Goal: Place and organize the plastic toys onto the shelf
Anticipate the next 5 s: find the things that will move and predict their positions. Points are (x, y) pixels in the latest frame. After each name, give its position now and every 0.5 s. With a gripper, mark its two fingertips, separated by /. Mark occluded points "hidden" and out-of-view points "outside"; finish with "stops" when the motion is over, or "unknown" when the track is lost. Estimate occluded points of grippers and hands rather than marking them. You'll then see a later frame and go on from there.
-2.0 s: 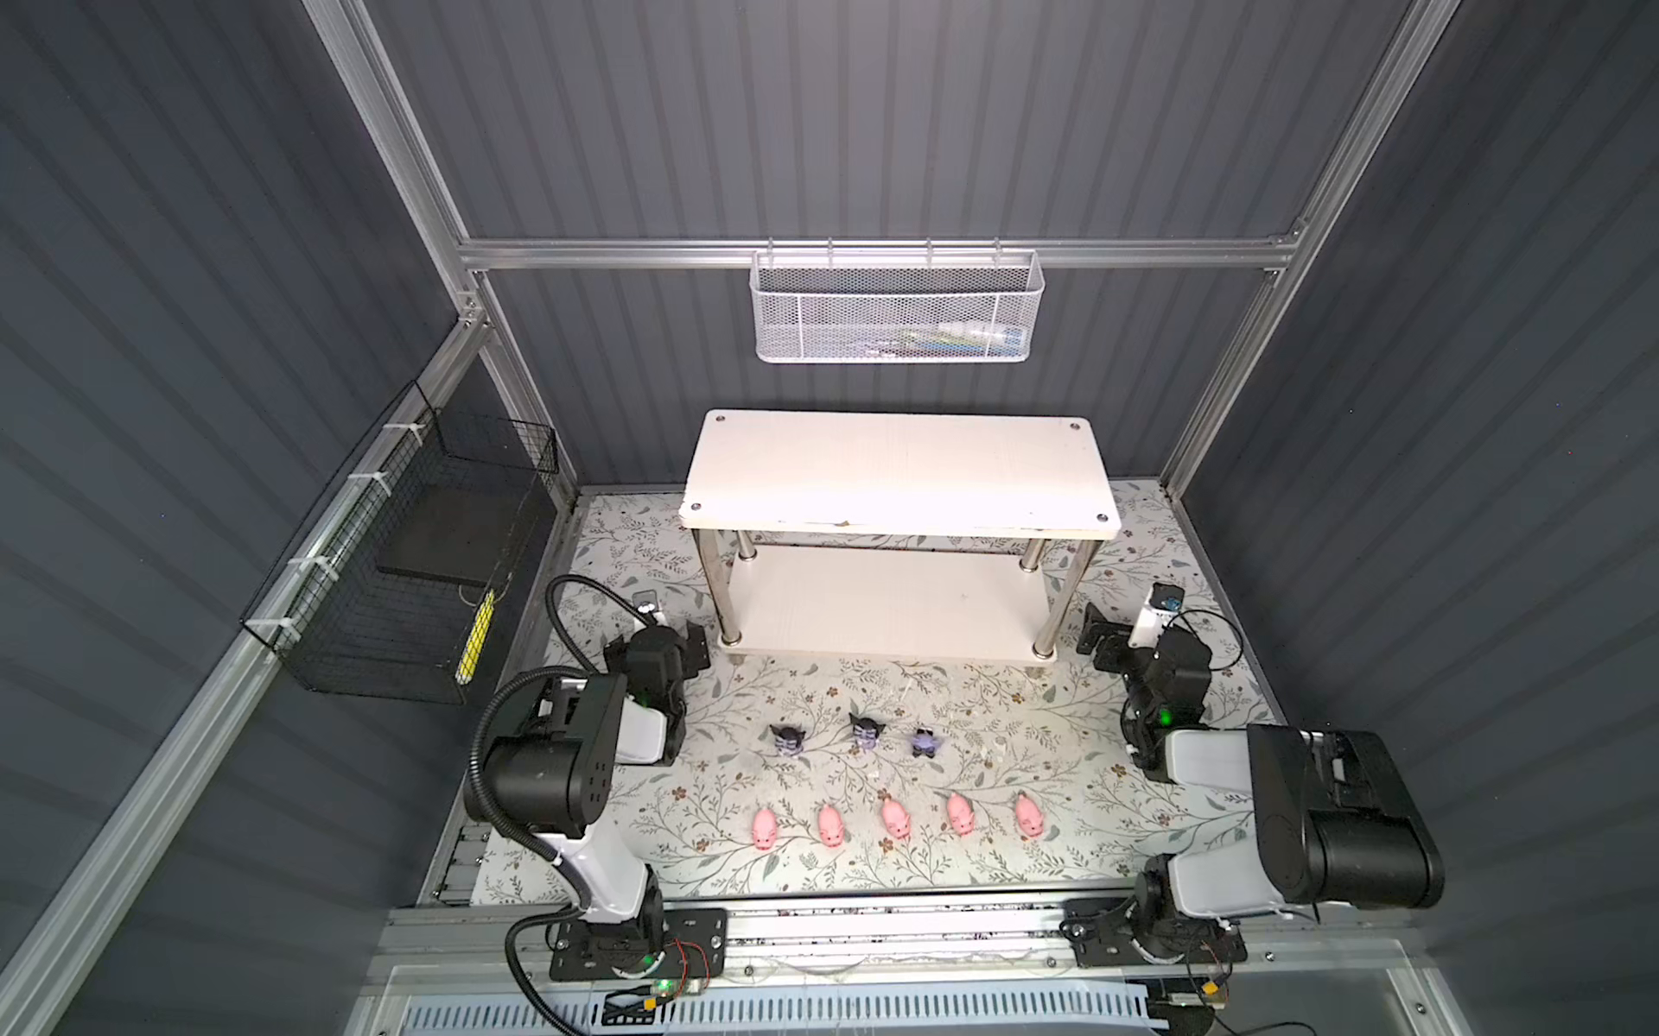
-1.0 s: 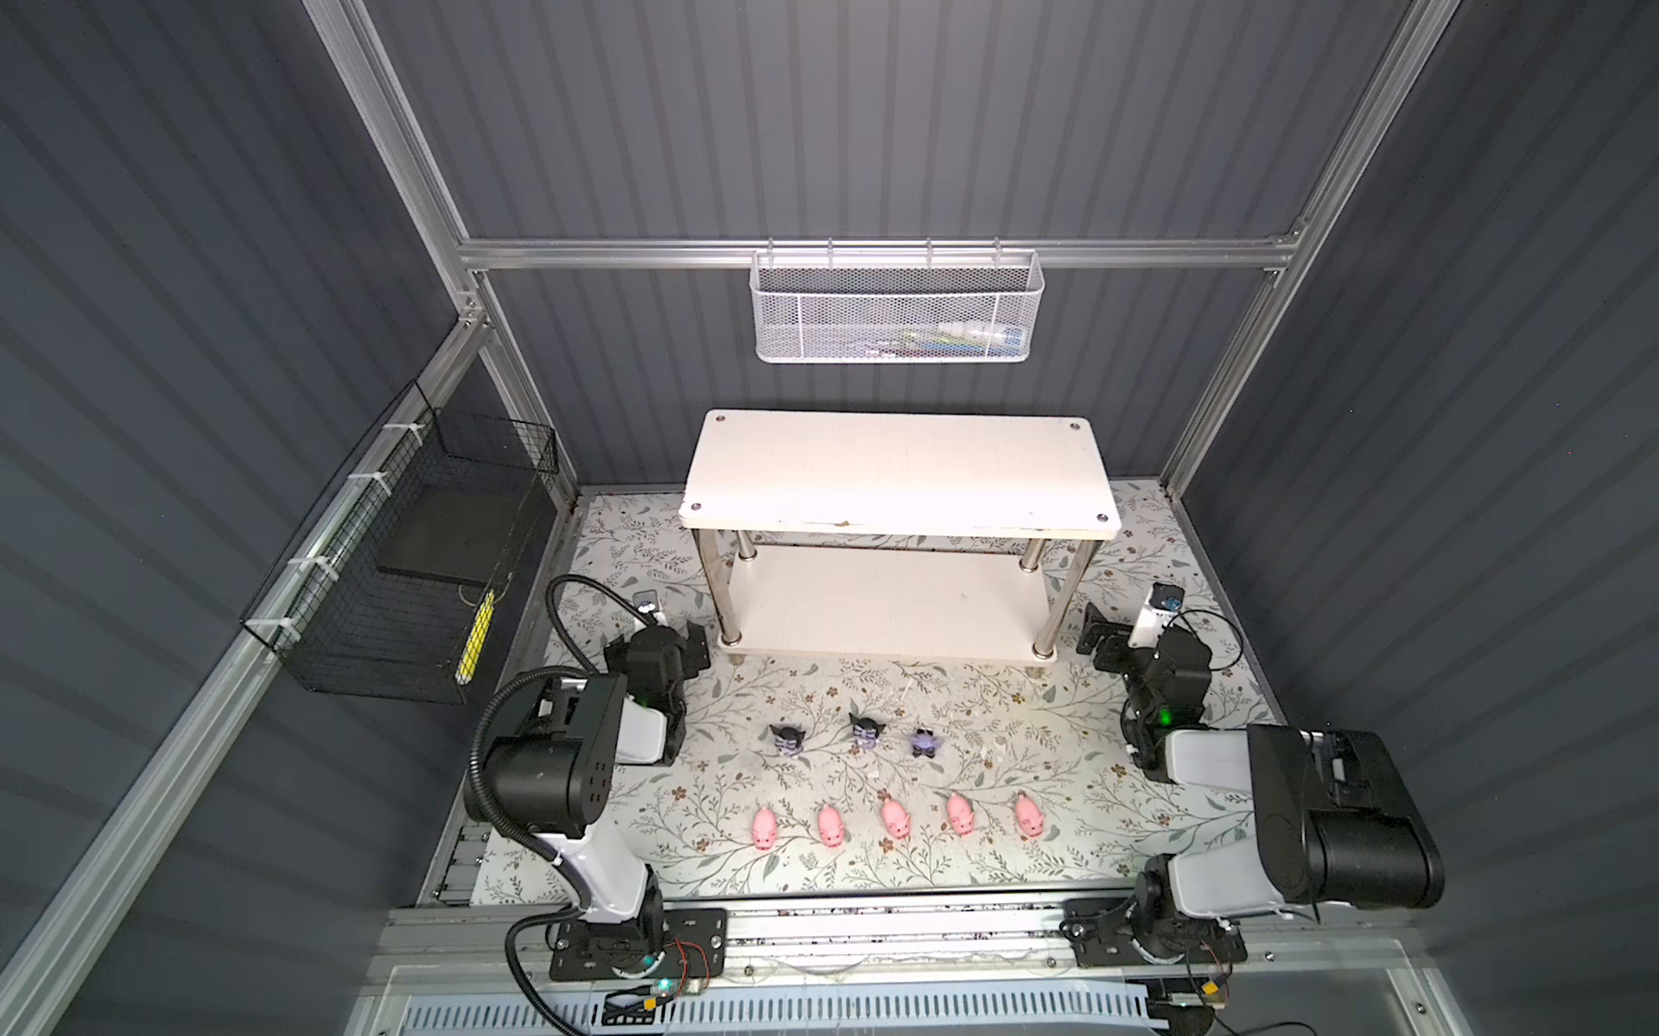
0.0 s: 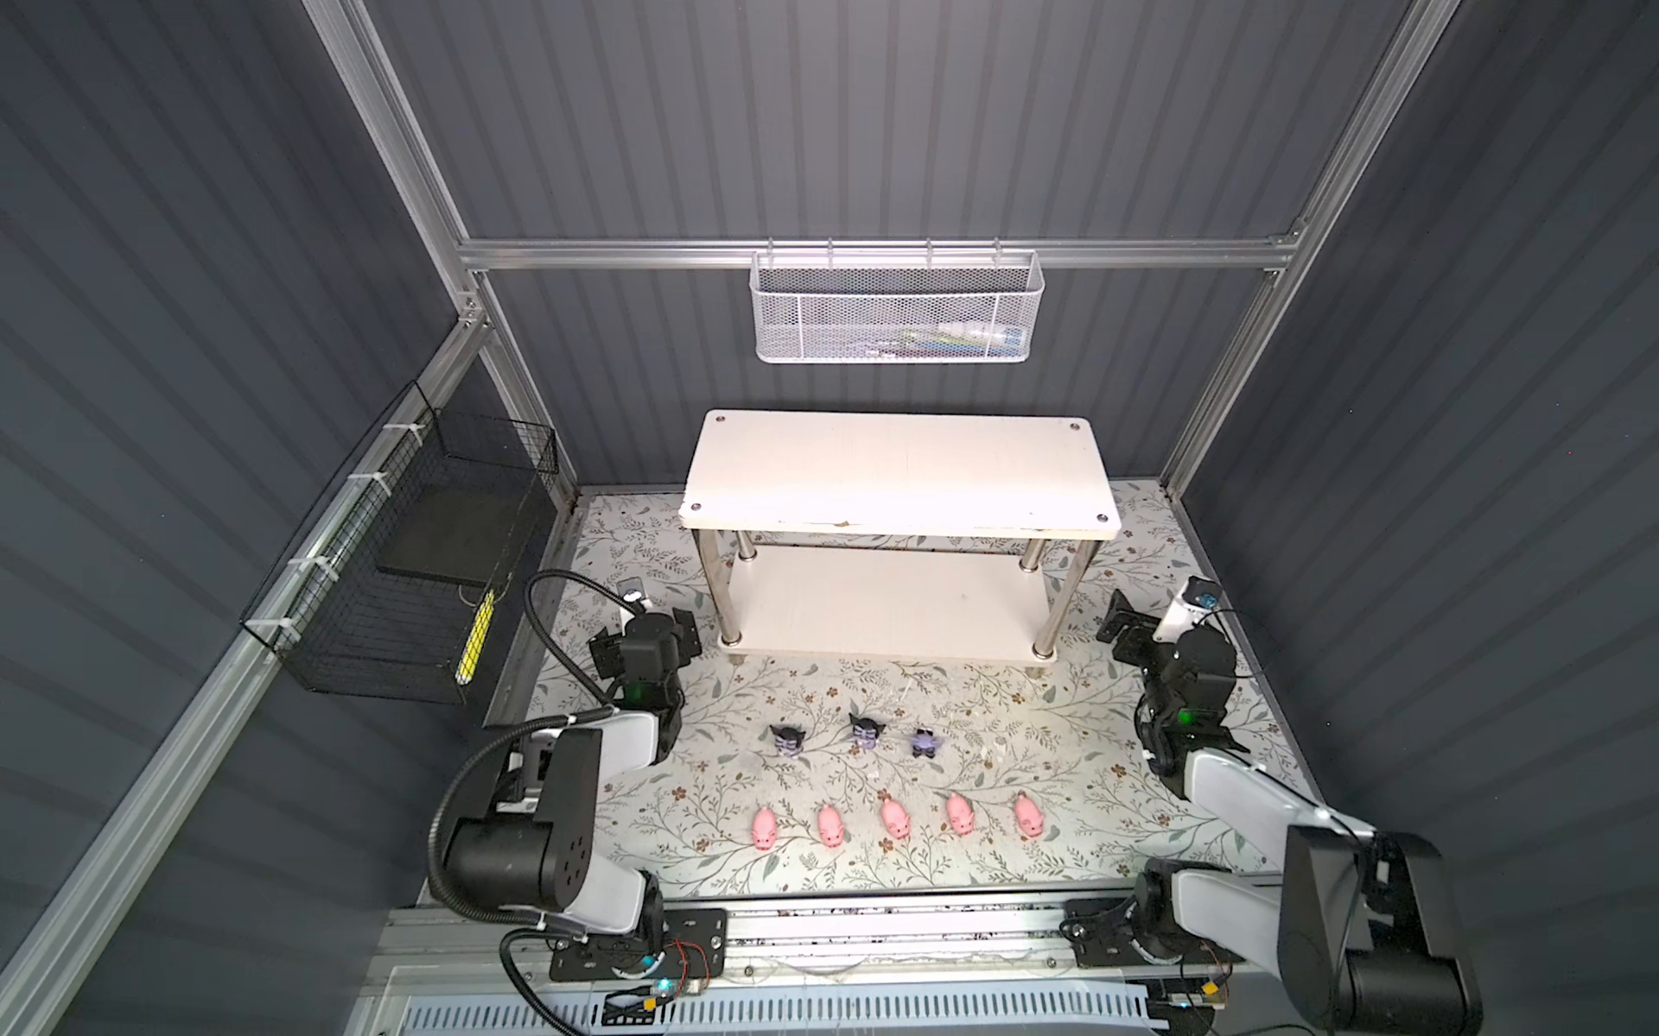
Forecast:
left gripper: (601, 629)/(684, 611) (592, 664)/(678, 626) (584, 690)/(672, 641) stops
right gripper: (1099, 637)/(1117, 591) (1111, 665)/(1134, 618) (1061, 719)/(1062, 670) (997, 776)/(985, 727) (932, 784)/(919, 735) (922, 778)/(915, 734) (917, 769)/(917, 733) (916, 755)/(926, 733) (925, 743)/(938, 727) (957, 686)/(972, 668) (976, 645)/(997, 634)

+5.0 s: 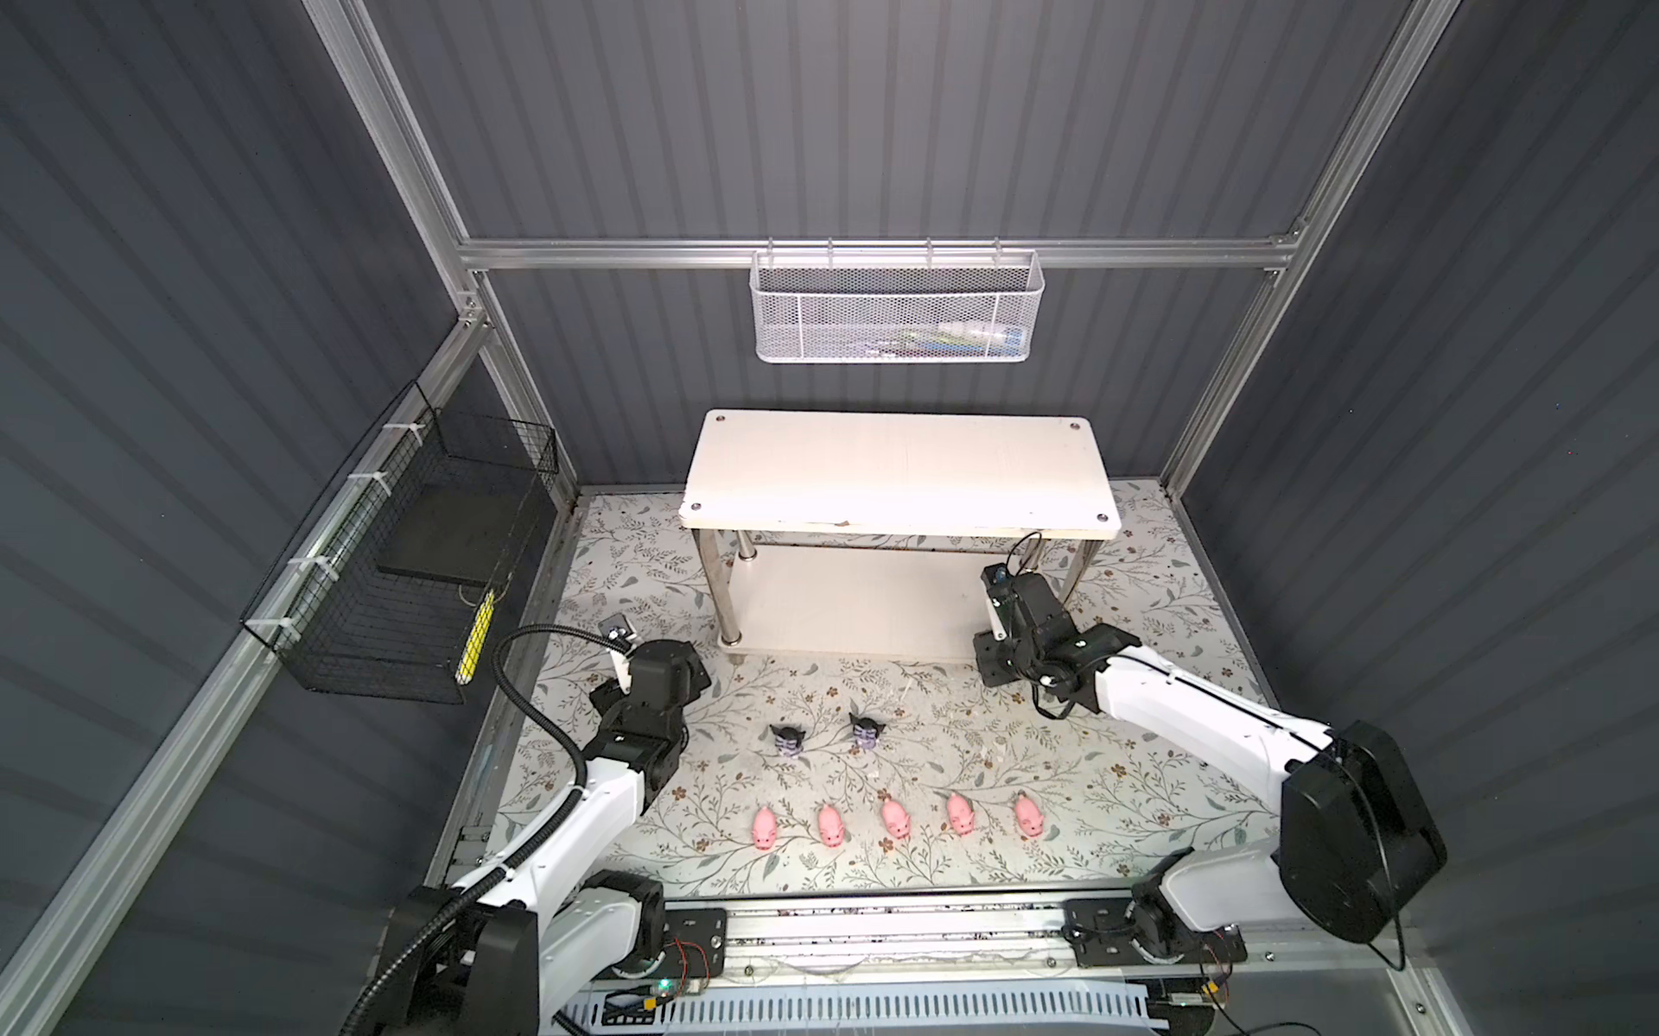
right gripper: (977, 642)/(998, 632) (982, 629)/(1003, 622) (981, 626)/(1005, 620) (979, 623)/(1007, 617) (978, 619)/(1009, 612) (950, 648)/(989, 636) (890, 715)/(935, 693) (855, 746)/(885, 718) stops

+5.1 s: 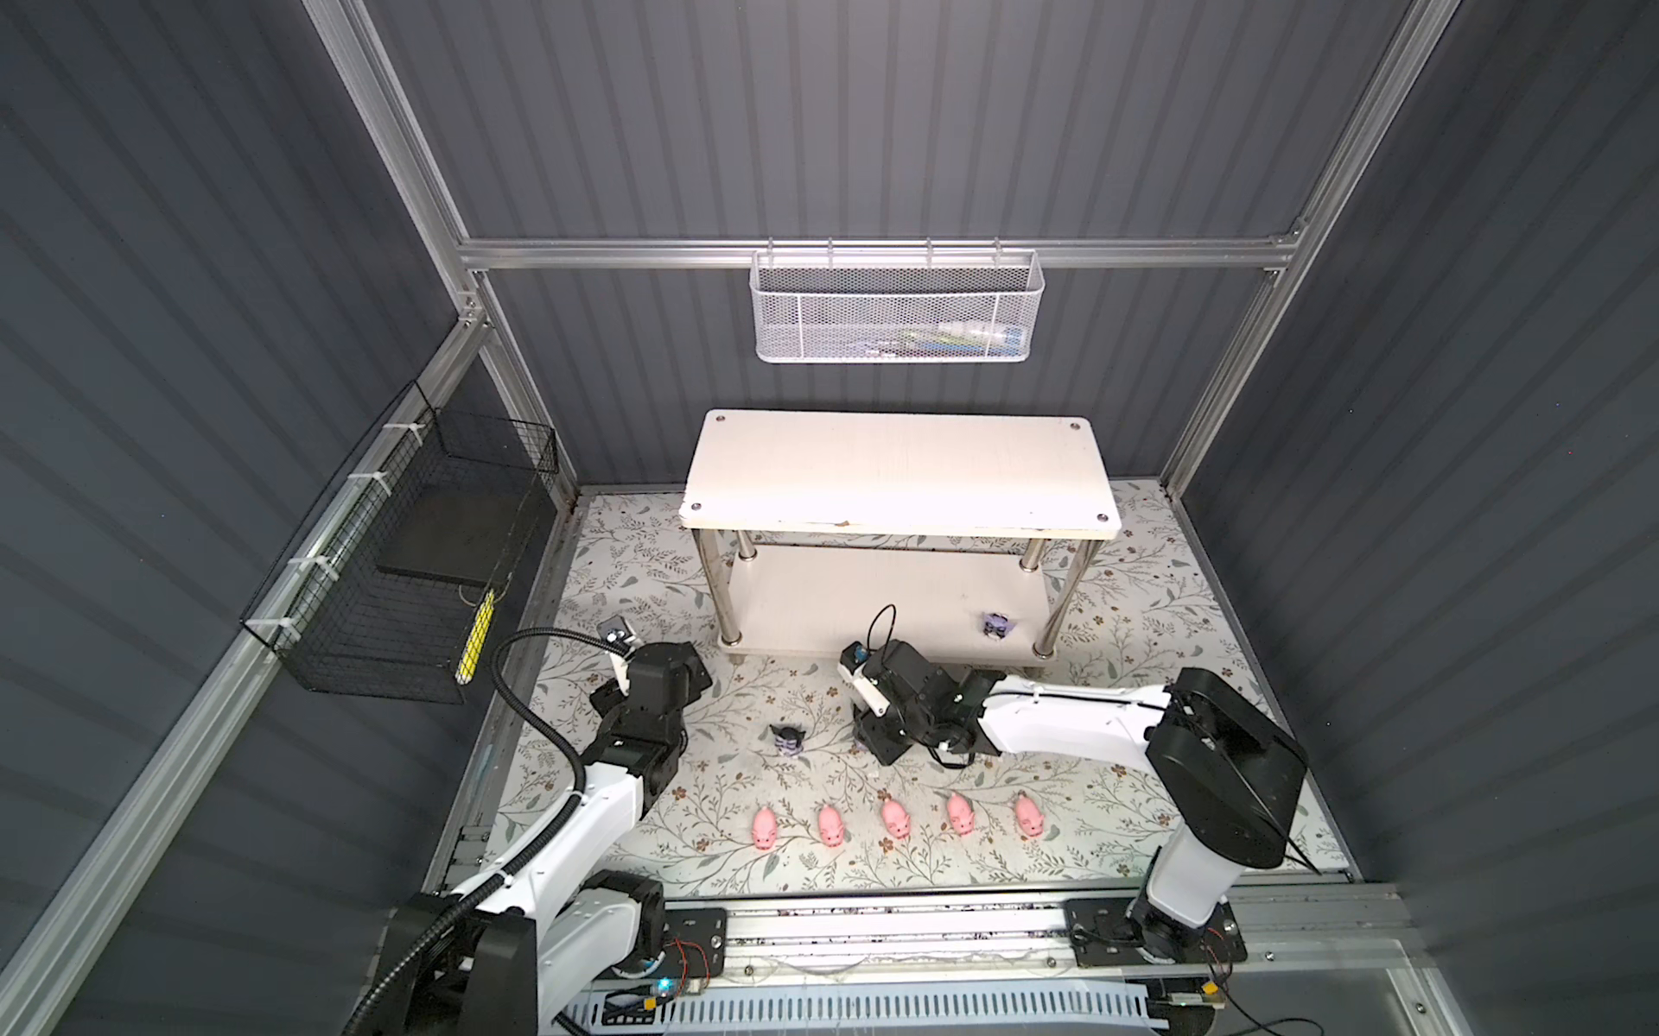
black-eared purple figurine: hidden (872, 707) (899, 668) (914, 636) (907, 629) (905, 622) stops
right gripper: (855, 733)/(874, 720) (862, 715)/(880, 700) (891, 679)/(909, 663) (908, 646)/(926, 631) (900, 640)/(918, 624) (897, 630)/(915, 614) (896, 629)/(915, 614) (894, 629)/(915, 614) (892, 627)/(919, 610) (894, 620)/(933, 605) (910, 629)/(954, 614)

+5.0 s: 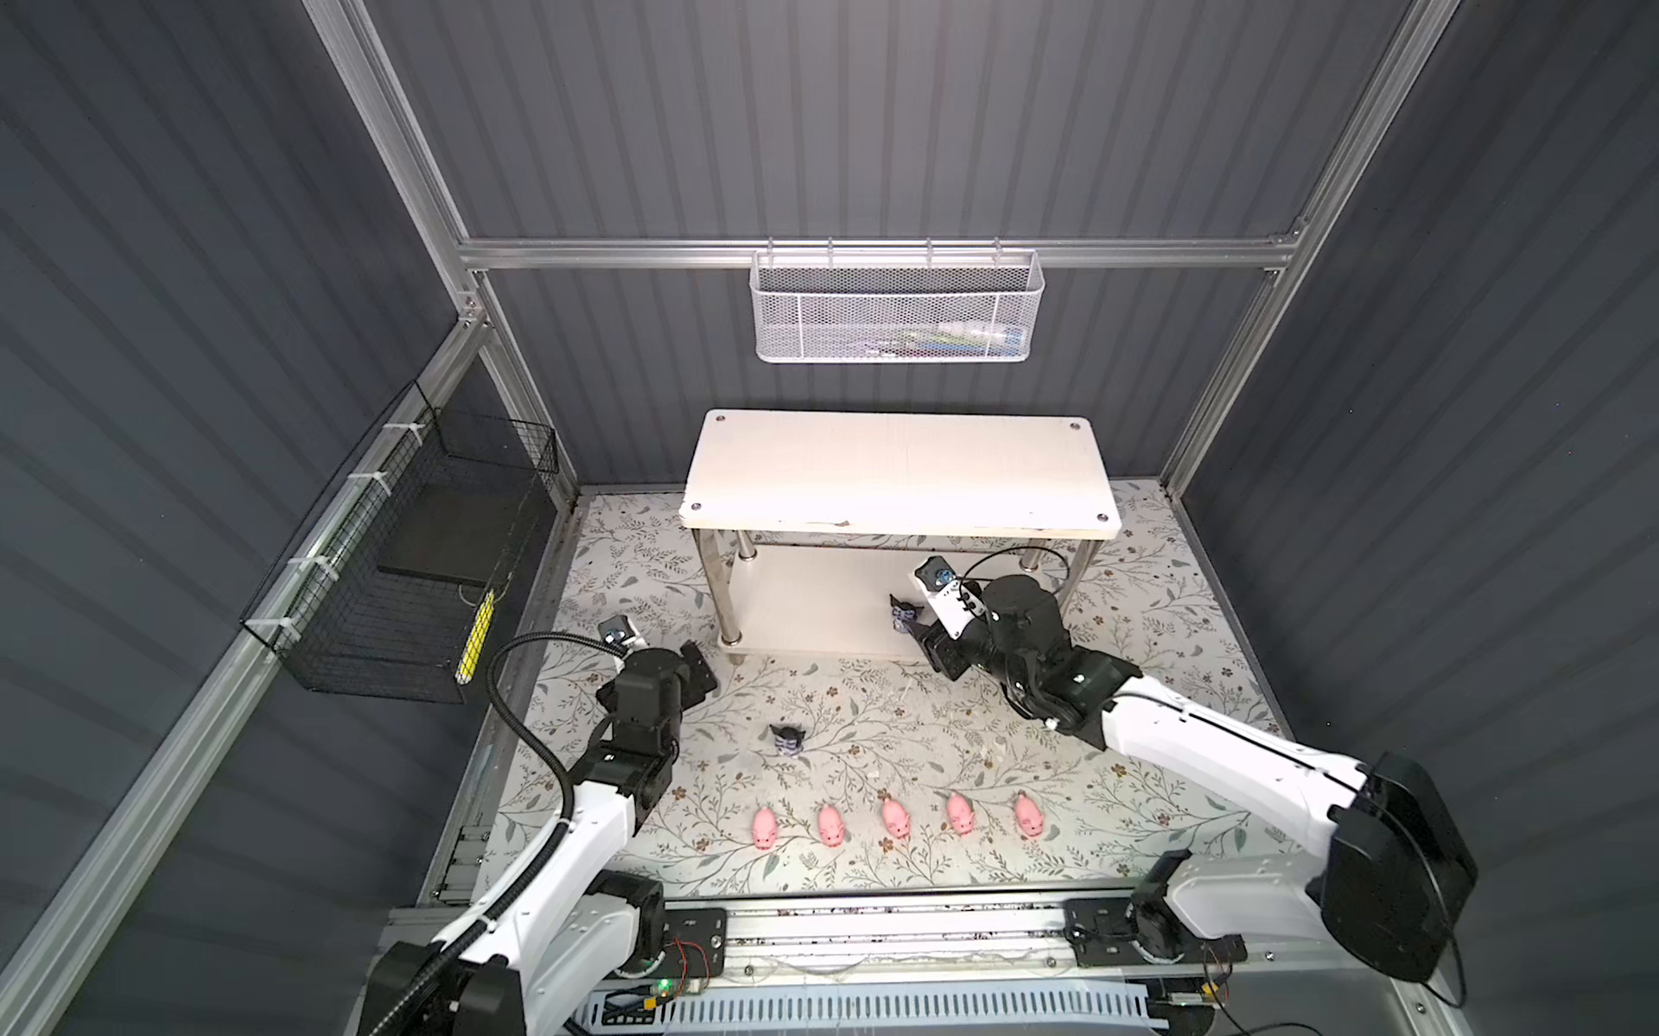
left gripper: (604, 686)/(692, 642) (679, 699)/(749, 681) (721, 730)/(776, 720) (764, 746)/(805, 749) (770, 737)/(809, 740) (773, 733)/(811, 738) (776, 733)/(806, 738) (778, 733)/(801, 738) (783, 720)/(806, 725) (814, 666)/(837, 671) (809, 635)/(832, 640)
right gripper: (910, 629)/(954, 614) (915, 637)/(967, 629) (917, 643)/(971, 638) (915, 651)/(969, 645) (914, 654)/(968, 646) (920, 647)/(975, 642) stops

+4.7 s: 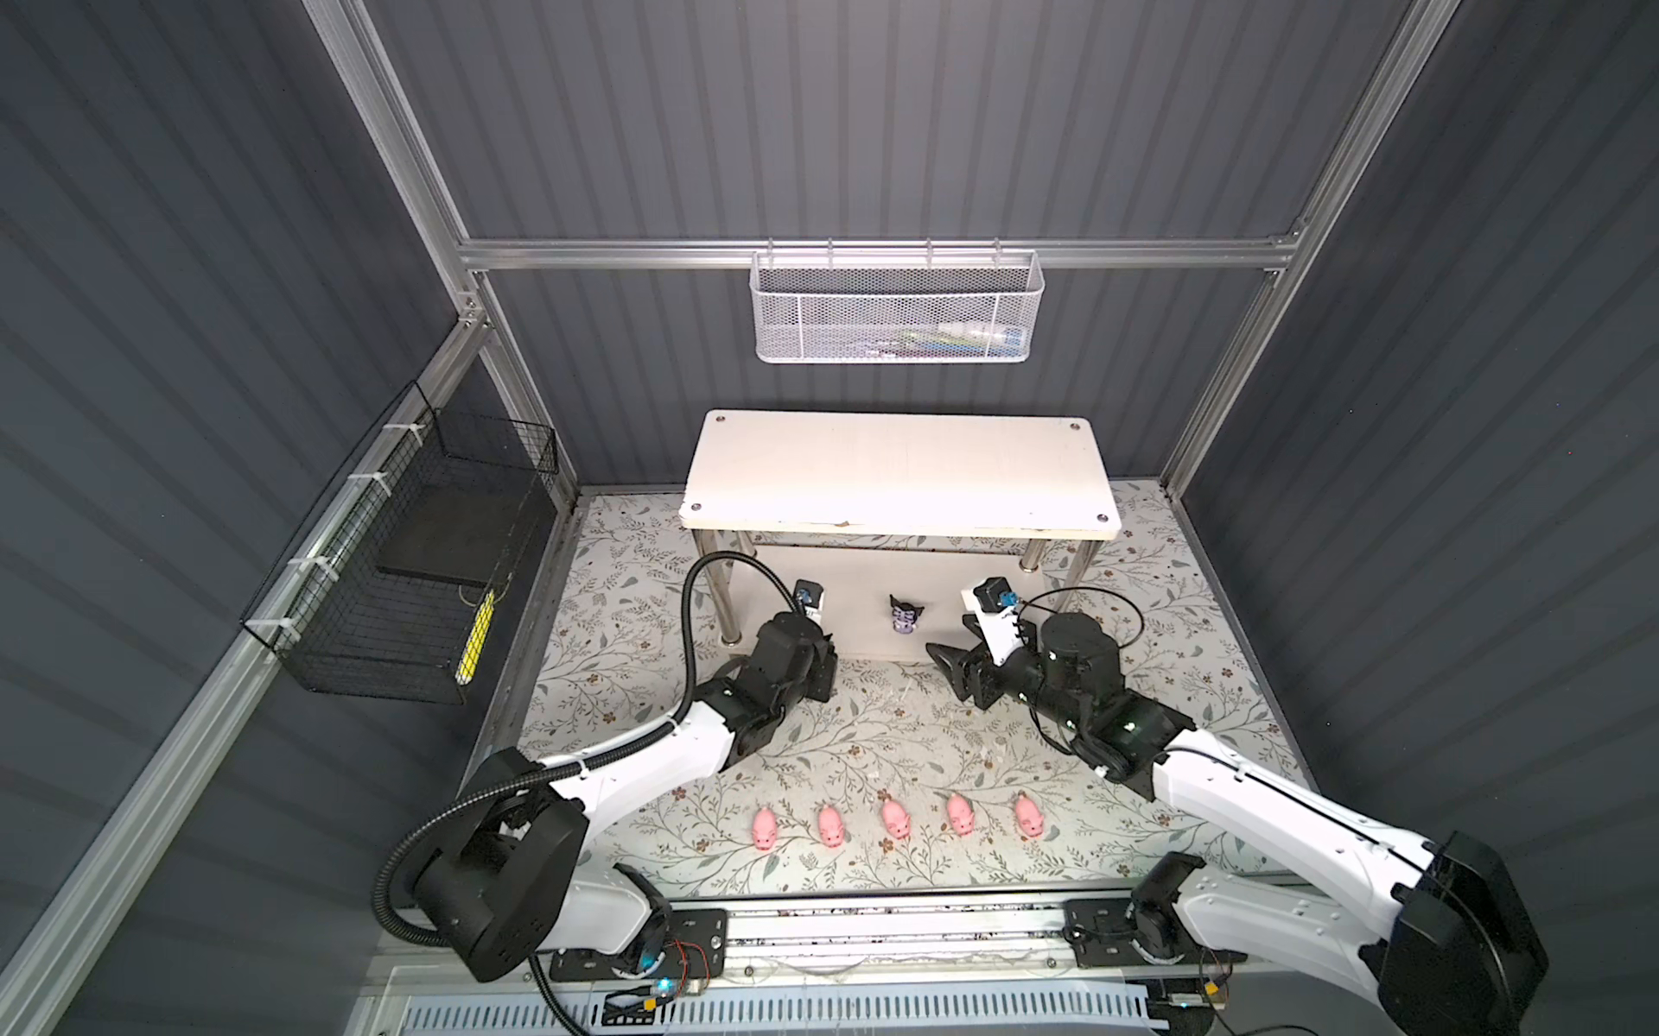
left gripper: (809, 645)/(832, 650) (809, 629)/(832, 634) (809, 620)/(832, 625) (808, 616)/(832, 622) (804, 614)/(835, 620) (796, 606)/(840, 611) (784, 604)/(837, 605) (766, 618)/(826, 617) (711, 645)/(788, 635) (655, 651)/(752, 625) (659, 648)/(758, 621)
right gripper: (928, 642)/(982, 640) (926, 642)/(982, 640) (925, 642)/(982, 640) (925, 642)/(982, 640) (925, 642)/(982, 640) (925, 642)/(982, 640) (924, 644)/(981, 640) (931, 646)/(985, 633) (964, 676)/(1014, 659) (998, 733)/(1045, 725) (1003, 770)/(1046, 764)

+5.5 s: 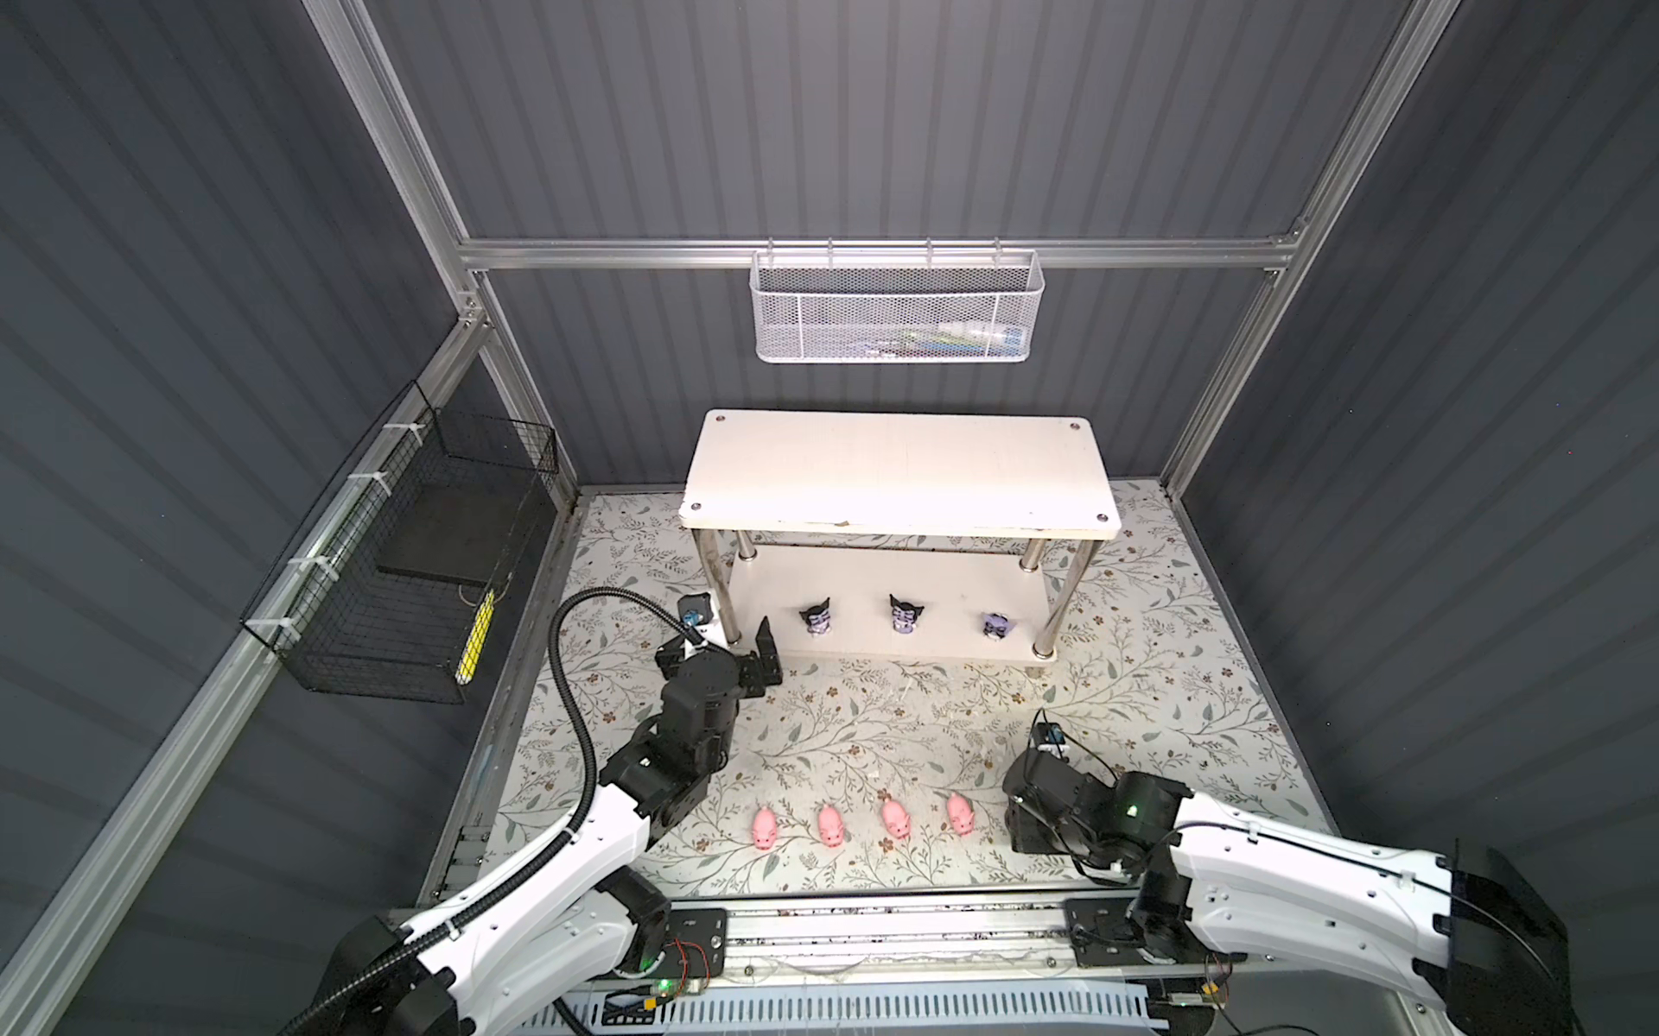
pink toy pig: hidden hidden (1034, 668) (1048, 575) hidden hidden hidden hidden hidden hidden (1045, 477)
right gripper: (1008, 808)/(1047, 803) (1016, 803)/(1042, 799) (1022, 723)/(1045, 717) (1038, 583)/(1061, 573) (1037, 533)/(1060, 524) (1035, 490)/(1058, 482) (1035, 482)/(1059, 474) (1035, 483)/(1060, 473) (1030, 486)/(1060, 470) stops

